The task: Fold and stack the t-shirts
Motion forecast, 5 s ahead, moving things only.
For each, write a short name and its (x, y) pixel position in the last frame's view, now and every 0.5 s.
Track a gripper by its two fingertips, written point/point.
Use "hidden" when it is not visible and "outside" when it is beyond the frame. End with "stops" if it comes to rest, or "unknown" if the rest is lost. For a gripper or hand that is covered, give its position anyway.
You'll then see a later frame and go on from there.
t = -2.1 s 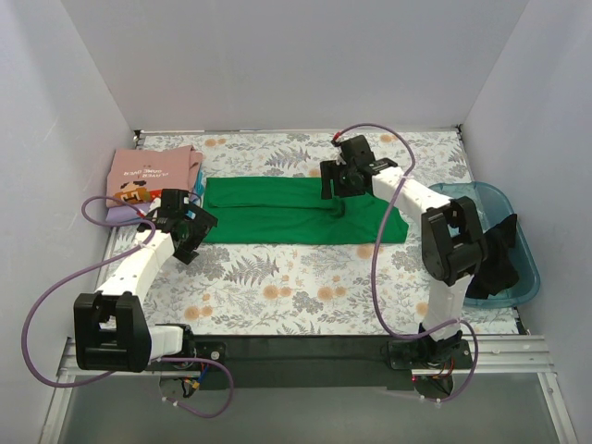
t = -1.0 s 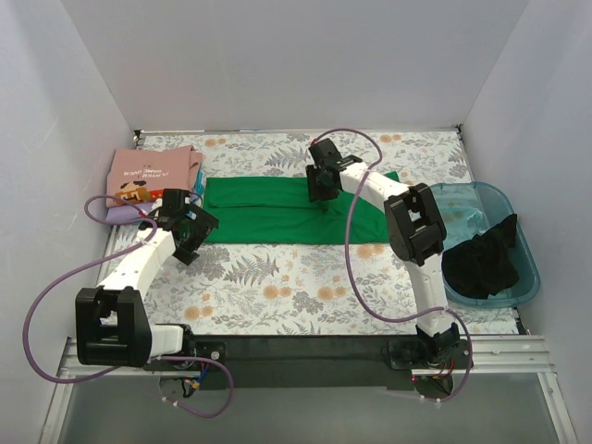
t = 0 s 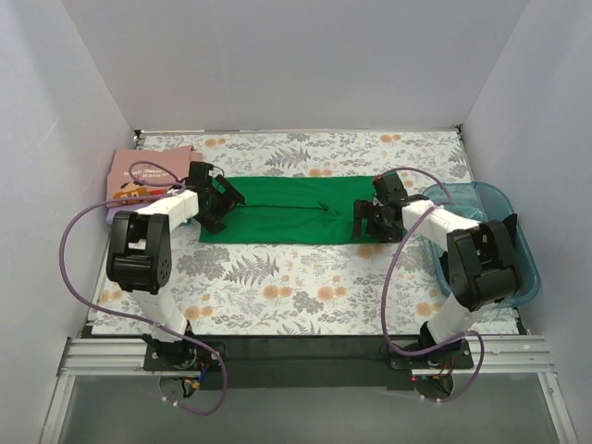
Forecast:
green t-shirt: (303, 211) (293, 225) (287, 236) (287, 236) (287, 236) (289, 235) (298, 233) (302, 233) (302, 233) (302, 233) (302, 215)
robot's left gripper: (225, 227)/(245, 205) (263, 276)/(285, 255) (297, 300)/(325, 284) (281, 291)/(312, 276) (227, 300)/(260, 284) (223, 303)/(256, 287) (236, 307)/(268, 292) (245, 319)/(266, 310) (267, 316)/(269, 316) (268, 313)/(270, 313) (275, 260)/(277, 259)
robot's right gripper: (352, 237)/(380, 240) (342, 193)/(366, 194) (315, 170)/(333, 168) (317, 173)/(341, 170) (290, 288)/(314, 276) (283, 302)/(307, 291) (309, 290)/(333, 283) (322, 296)/(346, 288) (334, 317)/(351, 312) (343, 311)/(343, 311) (337, 256)/(337, 256)

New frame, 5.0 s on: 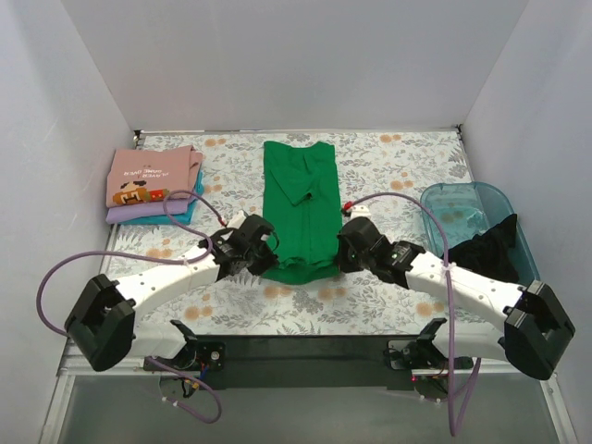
green t-shirt: (302, 213) (303, 203) (303, 199) (303, 199) (303, 199) (303, 200) (304, 215) (304, 231) (305, 245) (304, 246) (304, 235)
robot's left gripper: (276, 263)/(277, 262) (276, 222)/(277, 221) (274, 215)/(275, 214) (269, 213)/(283, 204) (259, 224)/(281, 209) (253, 255)/(273, 240) (267, 252)/(269, 251) (267, 270)/(268, 269) (269, 320)/(271, 319) (275, 297)/(276, 296) (270, 245)/(272, 244)
robot's right gripper: (336, 260)/(336, 260) (337, 217)/(337, 217) (335, 210)/(335, 210) (327, 204)/(340, 204) (326, 223)/(352, 223) (332, 244)/(353, 247) (340, 246)/(344, 247) (345, 263)/(345, 263) (348, 318)/(348, 318) (341, 292)/(341, 292) (344, 237)/(344, 237)

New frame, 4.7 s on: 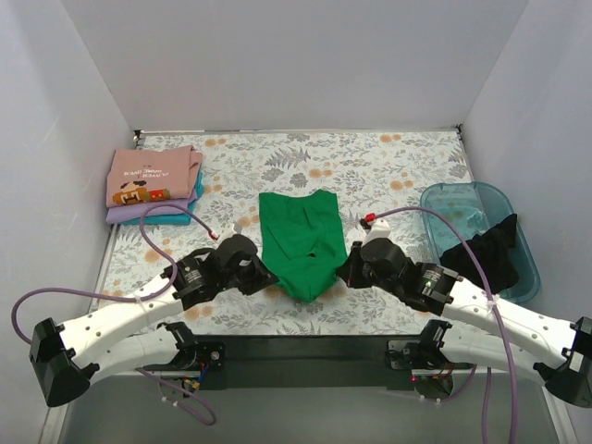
green t-shirt: (303, 243) (304, 229) (305, 223) (305, 220) (303, 218) (303, 218) (304, 218) (292, 214) (258, 199) (218, 173) (182, 159)
robot's left gripper: (276, 279)/(277, 278) (263, 231)/(264, 230) (262, 208)/(264, 207) (259, 198)/(262, 196) (248, 198)/(271, 180) (252, 235)/(277, 220) (272, 222)/(276, 219) (262, 215)/(264, 215) (224, 171)/(226, 172) (190, 150)/(192, 150) (152, 134)/(155, 134)
robot's right gripper: (338, 271)/(338, 271) (348, 223)/(348, 223) (347, 197)/(347, 197) (337, 185)/(337, 185) (323, 183)/(347, 182) (345, 248)/(368, 245) (347, 256)/(369, 254) (348, 269)/(370, 264) (349, 276)/(370, 269) stops

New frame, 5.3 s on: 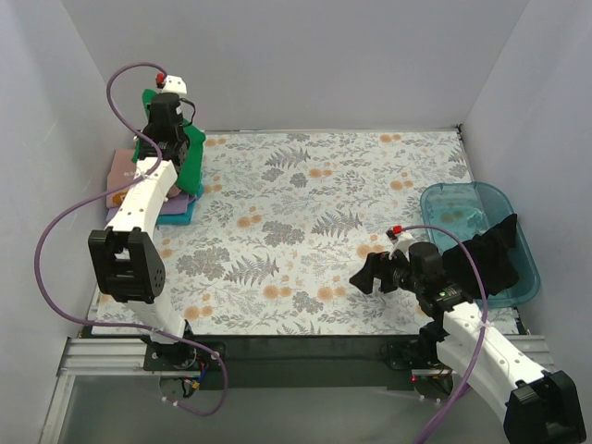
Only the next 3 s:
green t-shirt: (172, 150) (177, 150) (162, 160) (148, 170) (146, 176) stops
robot's left gripper: (152, 127)/(155, 127) (154, 128)/(156, 128) (125, 144)/(128, 144) (103, 173)/(126, 167) (149, 119)/(177, 109) (278, 200)/(310, 194) (249, 267)/(279, 256)
robot's right gripper: (350, 278)/(372, 273) (351, 278)/(373, 274) (352, 278)/(375, 274) (353, 279)/(377, 276) (354, 276)/(377, 273) (360, 270)/(385, 269) (365, 273)/(391, 274)

